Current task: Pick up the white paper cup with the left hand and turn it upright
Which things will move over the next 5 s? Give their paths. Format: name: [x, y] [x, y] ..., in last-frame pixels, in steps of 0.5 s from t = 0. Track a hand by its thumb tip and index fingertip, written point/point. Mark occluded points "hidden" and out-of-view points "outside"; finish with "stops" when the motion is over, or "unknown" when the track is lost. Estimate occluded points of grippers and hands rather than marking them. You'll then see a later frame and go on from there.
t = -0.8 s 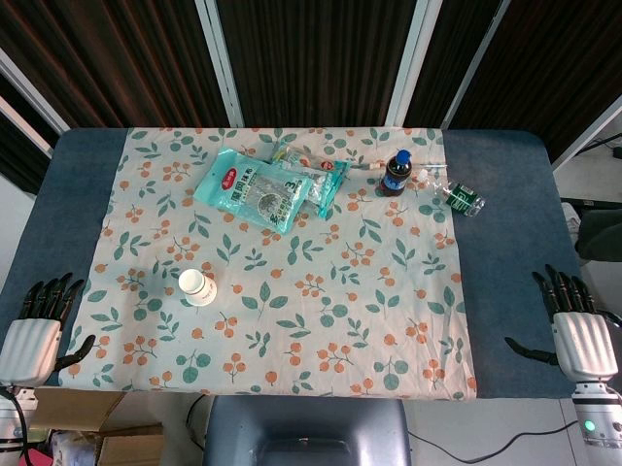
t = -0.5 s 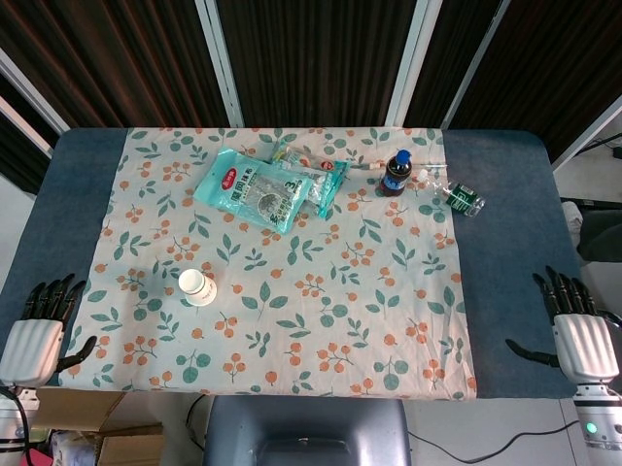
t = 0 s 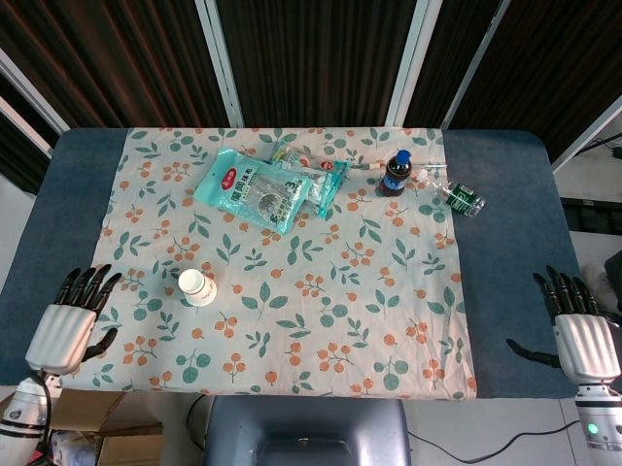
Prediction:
white paper cup: [197, 287] [197, 287] [197, 287] [197, 287] [197, 287] [198, 287] [203, 287] [215, 284] [224, 284] [224, 290] [224, 290]
left robot hand: [115, 330]/[120, 275] [162, 312]/[190, 263] [182, 303]/[210, 263] [194, 297]/[220, 263] [193, 296]/[217, 264] [195, 294]/[213, 267] [196, 294]/[211, 269] [205, 294]/[219, 264] [217, 296]/[226, 261] [208, 303]/[223, 261] [208, 306]/[232, 266]

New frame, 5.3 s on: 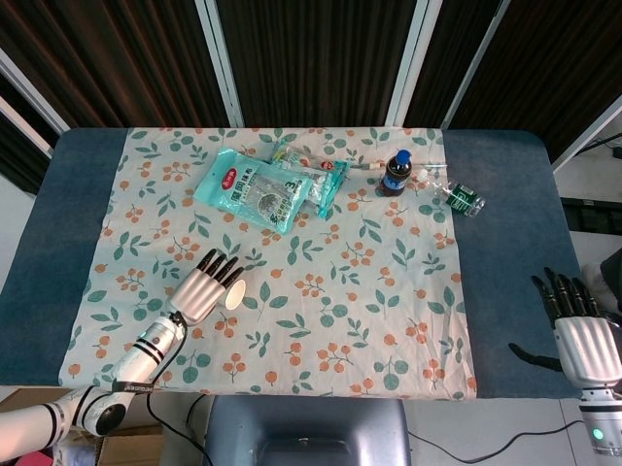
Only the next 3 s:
white paper cup: [224, 290] [224, 290] [223, 288] [229, 284] [209, 271] [210, 274] [200, 276]
left robot hand: [214, 307]/[242, 269] [220, 308]/[247, 271] [221, 305]/[240, 278] [226, 298]/[239, 269] [209, 282]/[211, 251] [213, 290]/[210, 244] [167, 298]/[165, 249]

